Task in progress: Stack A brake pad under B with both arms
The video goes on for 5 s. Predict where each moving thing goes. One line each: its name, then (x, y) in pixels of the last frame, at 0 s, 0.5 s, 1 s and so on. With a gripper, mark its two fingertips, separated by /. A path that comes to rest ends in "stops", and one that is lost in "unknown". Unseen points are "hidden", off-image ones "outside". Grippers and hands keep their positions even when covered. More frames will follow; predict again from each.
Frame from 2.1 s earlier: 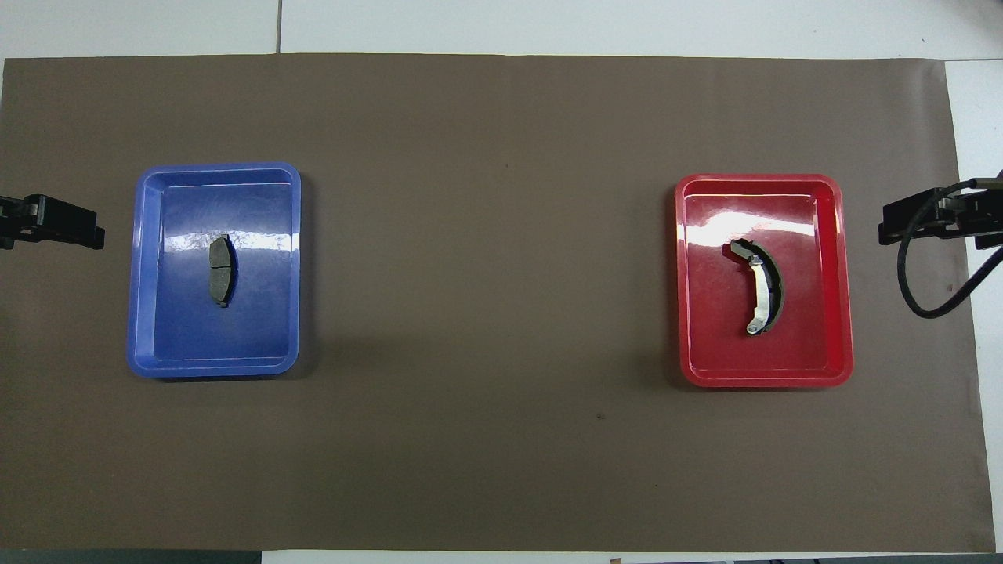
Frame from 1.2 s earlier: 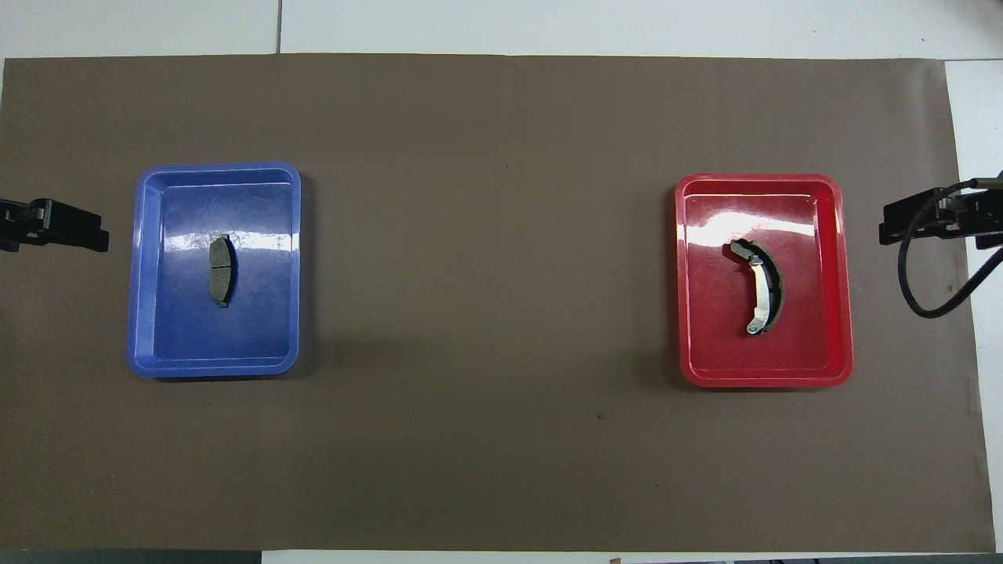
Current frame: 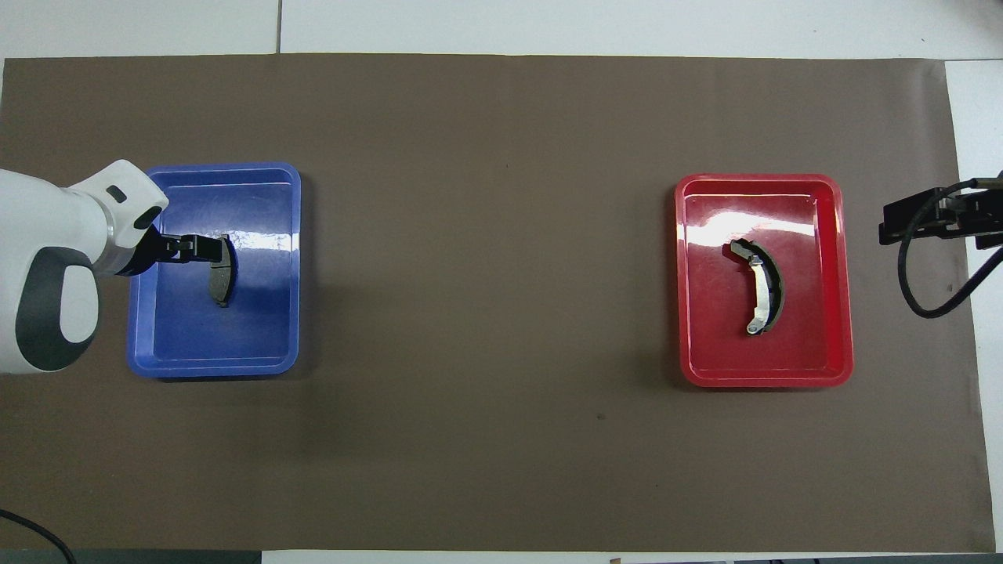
small grey brake pad: (221, 271) (221, 270) (221, 255) (221, 240) (277, 232) (413, 251) (468, 266) (475, 273) stops
curved black and silver brake shoe: (758, 285) (758, 285) (758, 285) (758, 285) (758, 285) (758, 285) (758, 285) (758, 284) (747, 275) (704, 244) hidden
robot's left gripper: (210, 250)/(150, 252) (240, 267)/(186, 269) (237, 274)/(202, 275) (224, 254)/(201, 255) (281, 224)/(256, 222) (427, 253)/(403, 251) (474, 267)/(452, 265) (489, 276)/(457, 274) (456, 247)/(400, 249) (281, 211)/(216, 208) (147, 233)/(73, 232)
robot's right gripper: (981, 236)/(888, 232) (981, 236)/(888, 232) (981, 236)/(888, 232) (981, 236)/(888, 232) (934, 236)/(851, 232) (836, 246)/(773, 249) (802, 272)/(746, 274) (789, 277)/(742, 279) (781, 268)/(756, 270) (710, 233)/(684, 235) (575, 229)/(550, 229)

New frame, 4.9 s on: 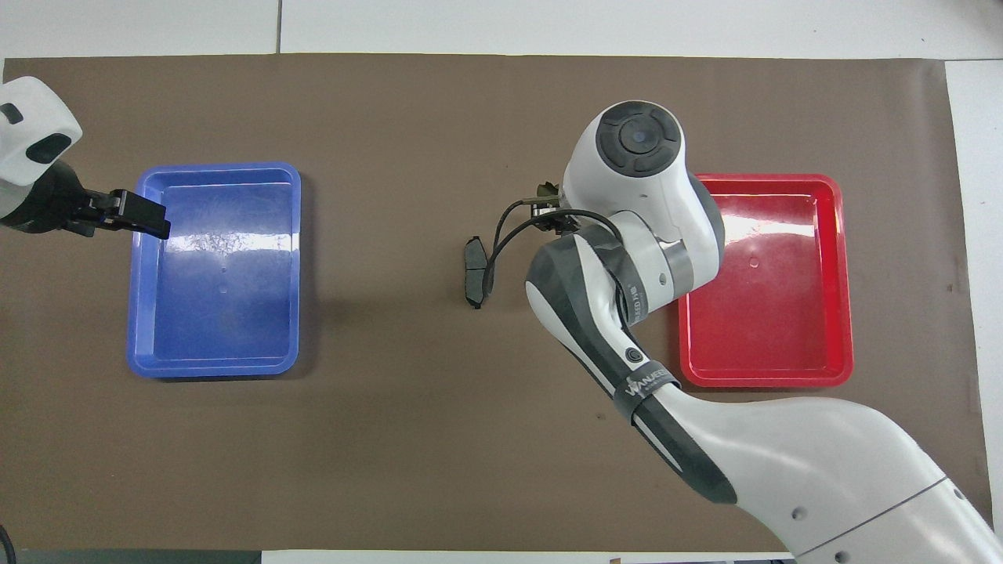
robot's left gripper: (157, 225)/(85, 224) (115, 252)/(35, 250) (110, 263)/(30, 260) (110, 262)/(30, 259) (107, 245)/(26, 241) stops
robot's right gripper: (590, 225)/(564, 226) (518, 247)/(493, 247) (509, 259)/(485, 259) (511, 264)/(487, 264) (500, 270)/(476, 271) (511, 267)/(466, 269) (627, 205)/(565, 196) (832, 190)/(755, 180) (955, 237)/(865, 225) (966, 246)/(876, 235) (975, 249)/(885, 237)

